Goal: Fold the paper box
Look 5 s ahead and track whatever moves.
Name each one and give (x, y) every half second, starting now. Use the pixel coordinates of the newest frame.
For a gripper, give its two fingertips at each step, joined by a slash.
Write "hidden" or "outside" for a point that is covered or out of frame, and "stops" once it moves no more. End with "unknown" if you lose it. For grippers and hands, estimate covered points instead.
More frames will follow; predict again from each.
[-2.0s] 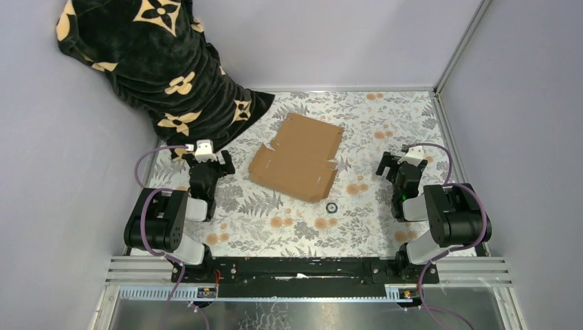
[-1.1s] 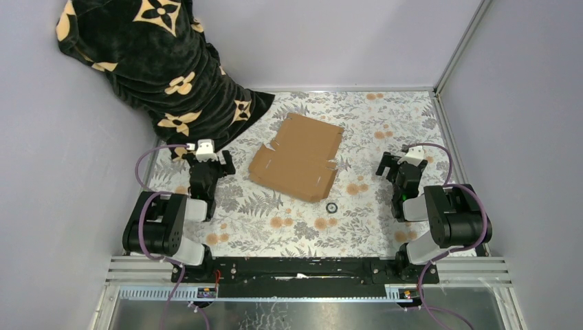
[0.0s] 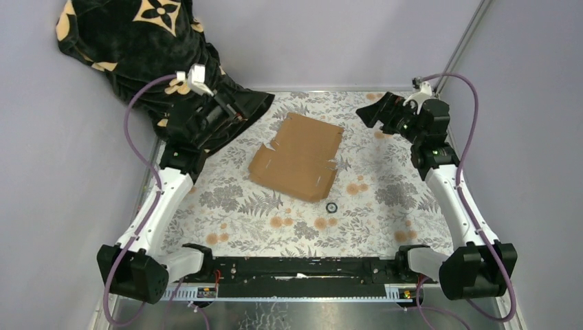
robot's left gripper: (251, 95)/(264, 91) (250, 122)/(261, 118) (260, 151)/(273, 145) (239, 155)/(258, 147) (231, 162)/(251, 153) (230, 160)/(250, 151) (240, 176)/(258, 167) (259, 190)/(271, 178) (280, 192)/(287, 184) (285, 188)/(286, 186) (280, 176)/(280, 176)
robot's right gripper: (358, 110)/(376, 114) (349, 150)/(362, 156) (344, 164)/(360, 173) (333, 179)/(344, 182) (322, 175)/(332, 177) (324, 177)/(332, 179) (324, 178)/(336, 181) (331, 174)/(343, 176) (333, 173)/(345, 175) stops

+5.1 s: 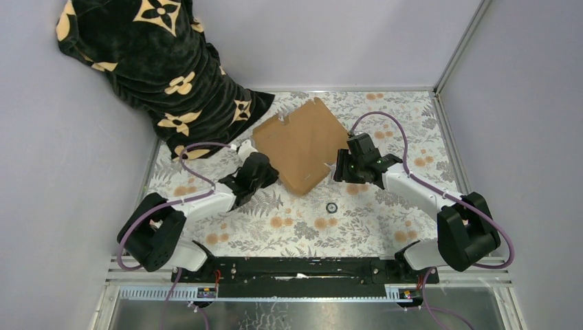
brown cardboard box blank: (302, 145) (305, 149) (296, 155) (284, 160) (281, 163) (288, 167) (290, 169) (289, 169) (287, 170) (288, 172) (291, 174)
robot's left gripper: (277, 171)/(277, 171) (270, 163)/(270, 163) (258, 147)/(258, 147) (246, 146)/(246, 146) (255, 146)/(255, 146) (263, 149)/(263, 149) (264, 153)/(264, 153) (264, 150)/(264, 150) (261, 148)/(261, 148) (262, 153)/(262, 153) (264, 155)/(264, 155)
robot's right gripper: (335, 177)/(347, 178) (335, 172)/(348, 173) (335, 167)/(348, 167) (331, 168)/(343, 168) (322, 172)/(333, 172) (321, 171)/(331, 171) (322, 171)/(332, 172) (320, 168)/(330, 170) (319, 159)/(326, 162) (308, 137)/(312, 140) (304, 140)/(307, 143)

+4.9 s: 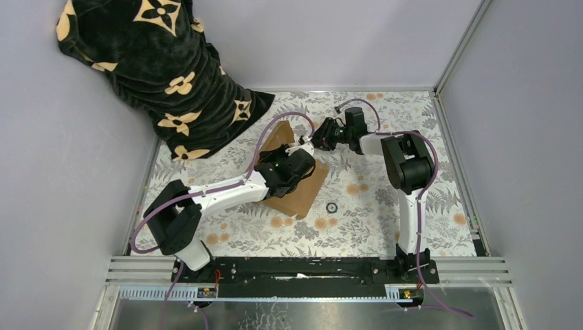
brown cardboard box blank: (291, 173) (291, 176) (291, 177) (291, 178) (293, 180) (295, 185) (297, 189) (298, 193) (297, 194) (295, 191) (295, 188)
robot's left gripper: (262, 153)/(262, 153) (268, 158)/(268, 158) (269, 160)/(269, 160) (270, 161)/(270, 161) (271, 162)/(271, 162) stops
robot's right gripper: (305, 141)/(308, 144) (303, 138)/(305, 141) (304, 135)/(306, 138) (301, 130)/(302, 133) (294, 133)/(296, 136) (296, 146)/(298, 149) (297, 147)/(298, 150) (298, 151)/(300, 154) (303, 151)/(304, 154) stops

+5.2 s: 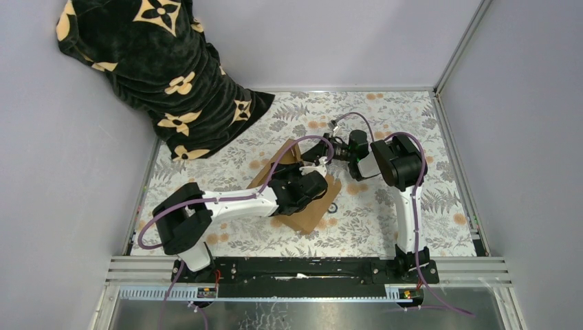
brown cardboard box blank: (295, 187) (295, 184) (297, 183) (300, 181) (302, 179) (293, 177) (284, 174) (276, 172) (283, 174) (291, 175) (297, 178)
robot's left gripper: (274, 165)/(274, 165) (274, 165)/(274, 165) (275, 165)/(275, 165) (277, 166)/(277, 166) (278, 165)/(278, 165) (274, 162)/(274, 162) (269, 157)/(269, 157) (273, 153)/(273, 153) (275, 161)/(275, 161) (272, 157)/(272, 157) (264, 152)/(264, 152)
robot's right gripper: (301, 156)/(303, 158) (296, 158)/(299, 158) (294, 155)/(298, 155) (287, 150)/(290, 148) (284, 150)/(286, 148) (284, 148)/(287, 147) (292, 150)/(294, 149) (300, 154)/(302, 152) (308, 149)/(311, 148) (318, 152)/(321, 150) (325, 152)/(329, 150)

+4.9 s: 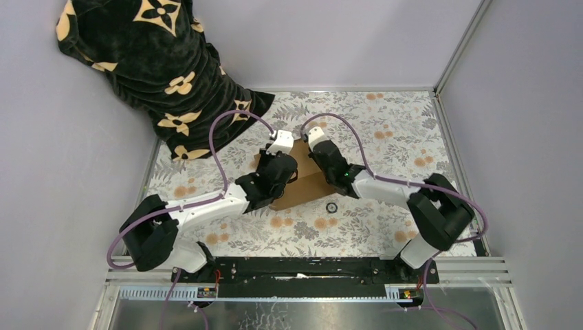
brown cardboard box blank: (297, 176) (292, 179) (286, 180) (280, 181) (280, 182) (286, 181) (290, 182) (293, 186) (296, 190) stops
small black ring: (332, 208) (332, 208) (332, 208) (332, 208) (332, 208) (332, 208) (334, 211) (337, 215) (341, 218) (345, 222) (345, 222)
robot's left gripper: (267, 154)/(267, 154) (244, 131)/(244, 131) (259, 136)/(259, 136) (261, 152)/(261, 152) (271, 153)/(271, 153) (275, 151)/(275, 151) (278, 148)/(278, 148) (283, 152)/(283, 152) (283, 148)/(283, 148) (284, 148)/(284, 148) (280, 153)/(282, 154)
robot's right gripper: (325, 153)/(329, 150) (321, 154)/(324, 151) (302, 156)/(305, 153) (298, 153)/(301, 151) (290, 159)/(294, 155) (285, 164)/(294, 156) (302, 150)/(311, 144) (311, 143)/(318, 141) (318, 153)/(327, 150) (314, 178)/(322, 175) (306, 192)/(312, 192)

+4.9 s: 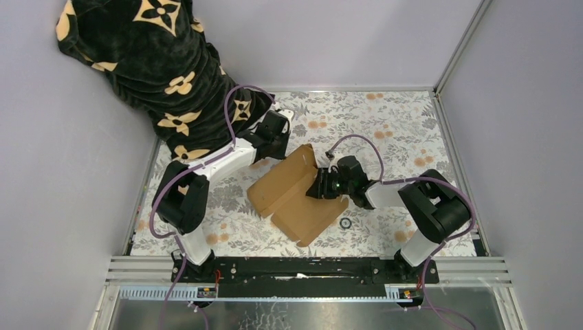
brown cardboard box blank: (297, 195) (293, 192) (292, 191) (284, 186) stops
robot's left gripper: (281, 151)/(283, 152) (274, 148)/(278, 149) (268, 149)/(274, 150) (248, 142)/(258, 143) (241, 144)/(251, 145) (239, 151)/(249, 151) (243, 155)/(252, 156) (248, 157)/(250, 157) (246, 161)/(248, 161) (246, 162)/(247, 162) (250, 164)/(250, 164)
robot's right gripper: (307, 193)/(313, 193) (304, 190)/(310, 190) (302, 189)/(308, 189) (298, 184)/(305, 184) stops

